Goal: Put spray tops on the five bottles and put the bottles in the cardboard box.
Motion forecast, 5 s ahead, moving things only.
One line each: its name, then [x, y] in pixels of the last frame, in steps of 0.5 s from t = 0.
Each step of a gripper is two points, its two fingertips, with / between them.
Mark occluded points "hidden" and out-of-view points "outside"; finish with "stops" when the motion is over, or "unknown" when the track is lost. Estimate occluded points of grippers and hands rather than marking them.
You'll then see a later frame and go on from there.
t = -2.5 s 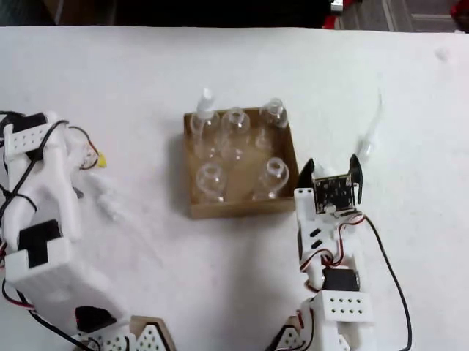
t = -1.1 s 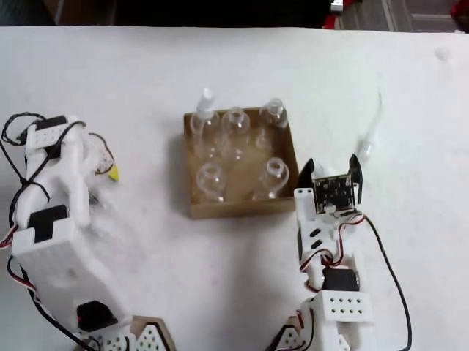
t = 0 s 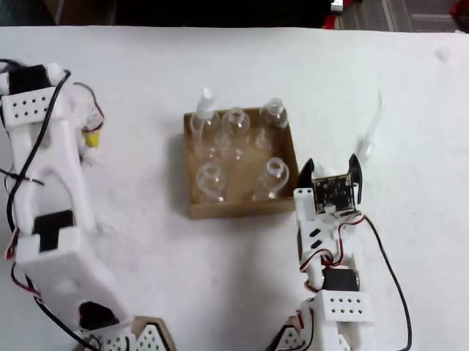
white spray top: [89, 156] [159, 97] [229, 37] [255, 26] [243, 37] [237, 56] [242, 87] [243, 99] [242, 99] [240, 110] [241, 113]
left gripper: [79, 156]/[96, 146] [152, 92]/[171, 88] [224, 28]/[247, 30] [251, 15]/[274, 21] [238, 28]/[260, 33] [231, 47]/[252, 50] [237, 76]/[256, 79] [238, 88]/[256, 91] [237, 90]/[256, 93] [236, 99]/[254, 102] [237, 102]/[255, 108]

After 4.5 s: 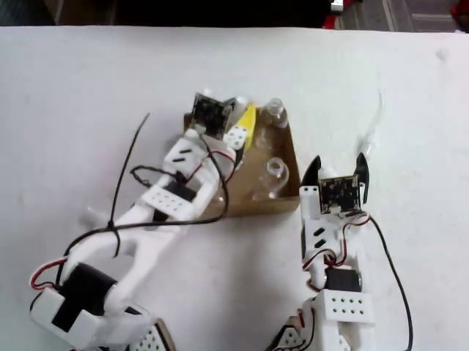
white spray top: [97, 222] [97, 222] [97, 222] hidden [97, 222] [97, 222] [97, 222] [97, 222] [98, 223] hidden [132, 102]
left gripper: [236, 99]/[254, 102] [237, 102]/[255, 108] [229, 91]/[262, 99] [157, 85]/[200, 86] [79, 145]/[117, 138] [72, 190]/[105, 180] [75, 206]/[106, 191] [78, 213]/[103, 196] [74, 195]/[90, 184] [55, 107]/[73, 100] [127, 82]/[148, 83]

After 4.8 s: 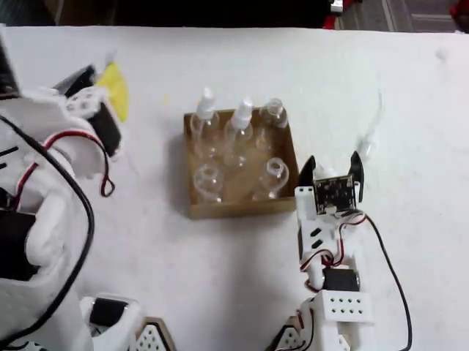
white spray top: [101, 82] [178, 132] [174, 120] [194, 98] [200, 99] [200, 100] [199, 99] [197, 89] [190, 102] [189, 103] [189, 112]
left gripper: [93, 66]/[113, 61] [178, 108]/[201, 116] [171, 85]/[193, 91] [193, 65]/[214, 73] [199, 71]/[219, 78] [199, 72]/[219, 79] [197, 72]/[217, 78] [194, 58]/[215, 65] [188, 72]/[208, 78] [186, 73]/[206, 79] [186, 84]/[205, 88]

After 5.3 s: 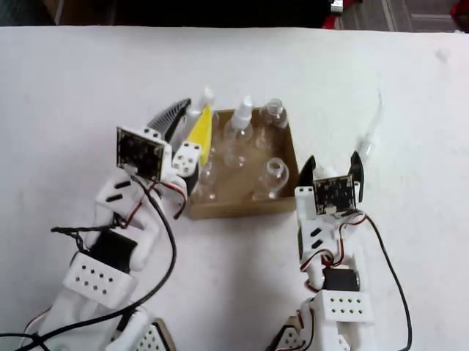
white spray top: [193, 126] [197, 130] [198, 115] [198, 99] [197, 93] [197, 107] [192, 106] [189, 94] [189, 88] [188, 86] [193, 80]
left gripper: [191, 99]/[209, 105] [196, 103]/[215, 109] [196, 87]/[215, 93] [196, 71]/[216, 77] [195, 65]/[214, 70] [195, 79]/[214, 85] [190, 74]/[210, 81] [187, 62]/[207, 68] [187, 59]/[206, 64] [185, 56]/[204, 61] [190, 51]/[210, 56]

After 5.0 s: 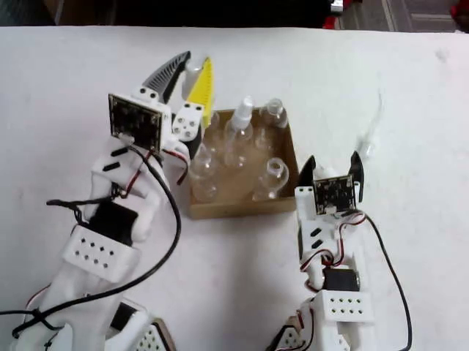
white spray top: [193, 80] [195, 87] [192, 87] [192, 88] [196, 99] [201, 120] [204, 137] [204, 150] [204, 154] [210, 161] [210, 158]
left gripper: [190, 51]/[210, 56] [192, 59]/[211, 64] [189, 58]/[208, 63] [189, 58]/[208, 64] [194, 71]/[213, 76] [200, 93]/[217, 97] [202, 113]/[219, 116] [202, 127]/[218, 132] [202, 131]/[218, 136] [210, 139]/[226, 146] [207, 140]/[225, 146]

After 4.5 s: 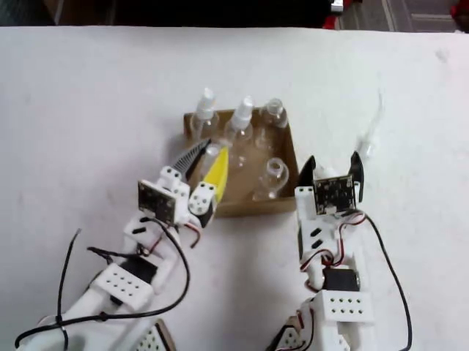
white spray top: [210, 161] [210, 158] [210, 155] [213, 149] stops
left gripper: [210, 139]/[226, 146] [207, 140]/[225, 146] [203, 140]/[224, 146] [202, 137]/[227, 143] [202, 131]/[231, 138] [156, 137]/[187, 139] [120, 148]/[150, 146] [113, 154]/[142, 153] [118, 154]/[146, 153] [122, 154]/[150, 153] [124, 154]/[152, 153]

